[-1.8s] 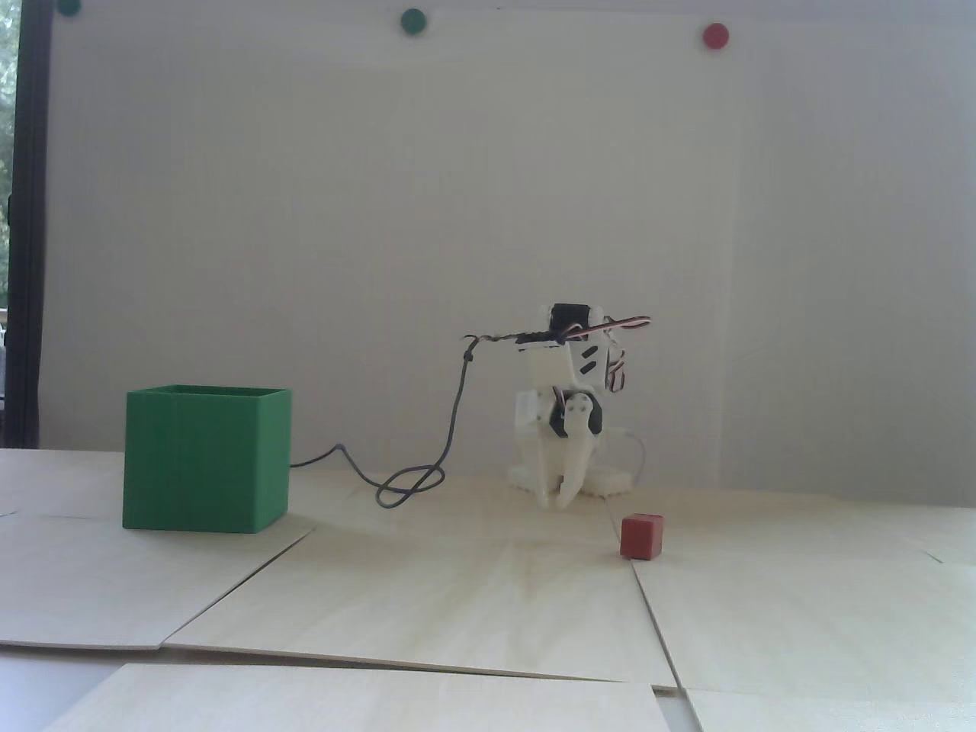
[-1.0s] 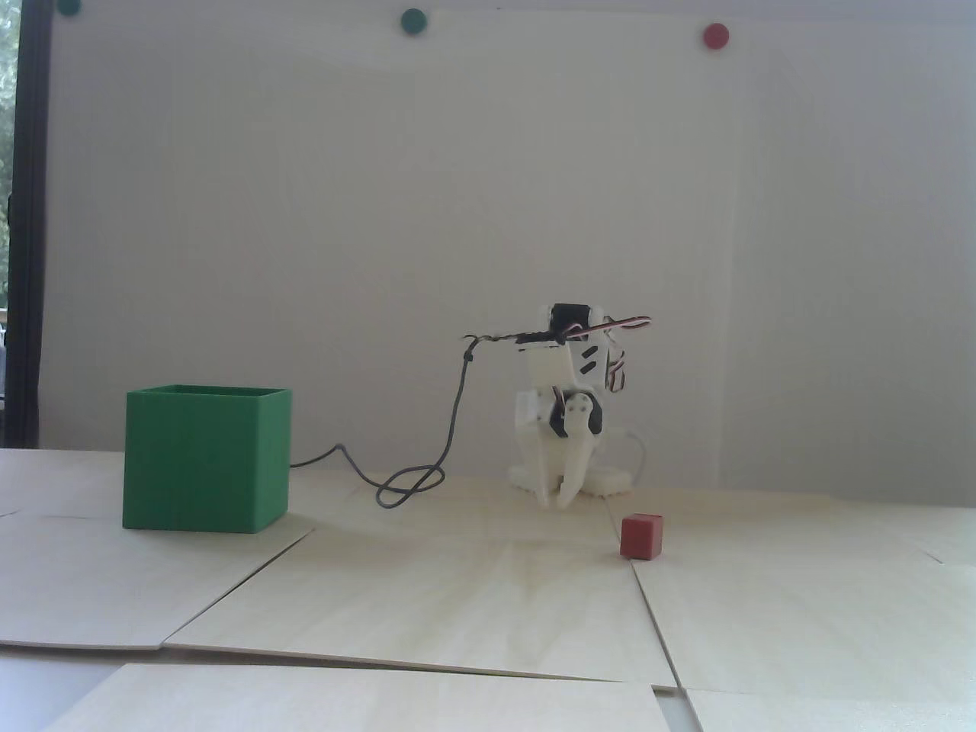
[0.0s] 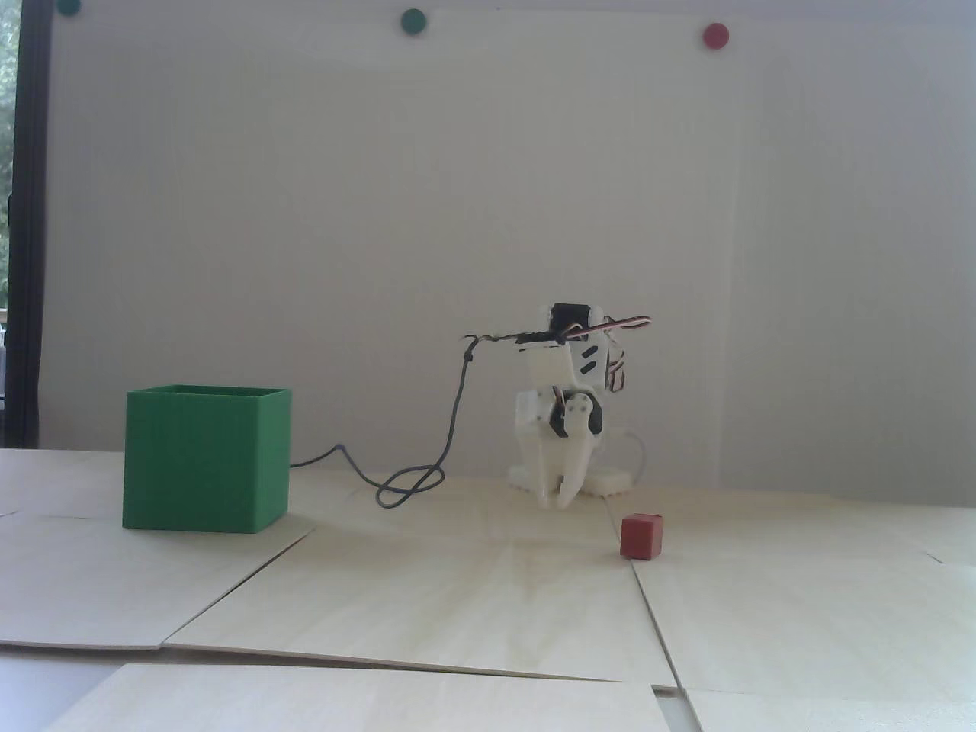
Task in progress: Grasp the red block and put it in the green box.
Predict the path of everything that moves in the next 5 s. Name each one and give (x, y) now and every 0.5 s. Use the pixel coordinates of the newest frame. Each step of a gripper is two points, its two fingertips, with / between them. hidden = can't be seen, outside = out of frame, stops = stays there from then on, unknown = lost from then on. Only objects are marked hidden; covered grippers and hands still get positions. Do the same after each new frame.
gripper: (551, 503)/(551, 503) (551, 503)/(551, 503) (549, 445)/(550, 445) (521, 421)/(521, 421) (530, 455)/(546, 454) (617, 422)/(634, 422) (640, 427)/(658, 426) (630, 451)/(648, 451) (630, 448)/(648, 447) (619, 481)/(638, 481) (619, 496)/(638, 496)

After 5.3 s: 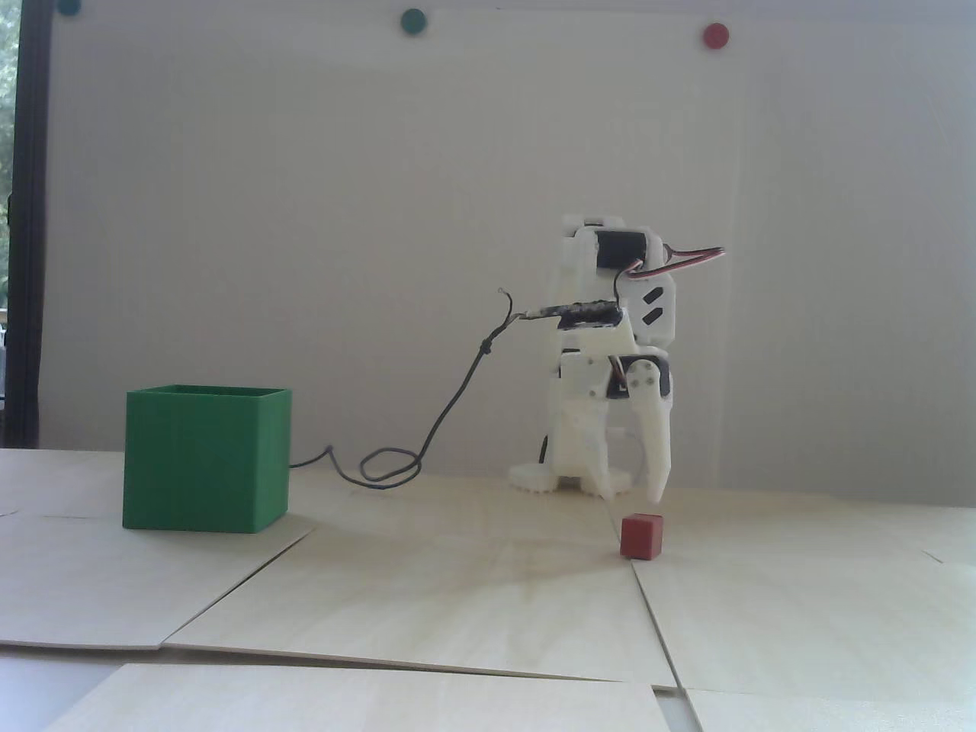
red block: (642, 537) (642, 537) (642, 537) (642, 537) (626, 538) (460, 422) (270, 288) (231, 313) (246, 332) (198, 332) hidden
gripper: (622, 496)/(641, 496) (625, 509)/(645, 509) (626, 507)/(662, 508) (620, 553)/(656, 556) (625, 553)/(636, 554) (461, 311)/(470, 309) (258, 280)/(260, 277) (230, 301)/(233, 298) (246, 340)/(250, 338) (188, 321)/(190, 318) (187, 320)/(192, 315)

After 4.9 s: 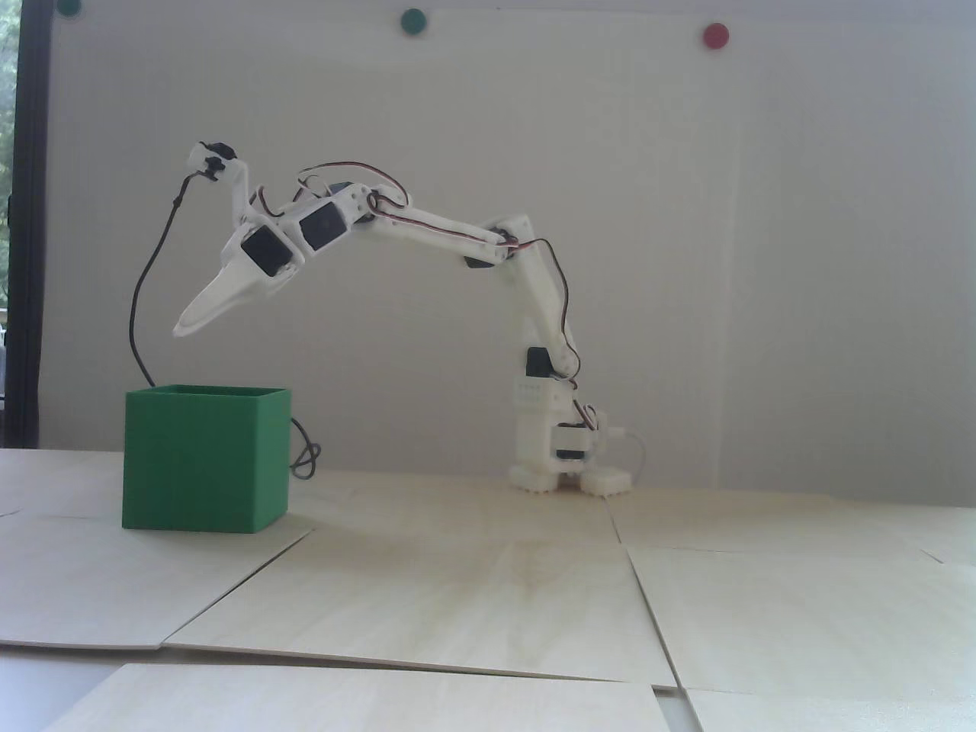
gripper: (187, 320)/(192, 315) (298, 293)/(299, 292) (486, 318)/(486, 318) (551, 471)/(551, 471) (561, 494)/(561, 494) stops

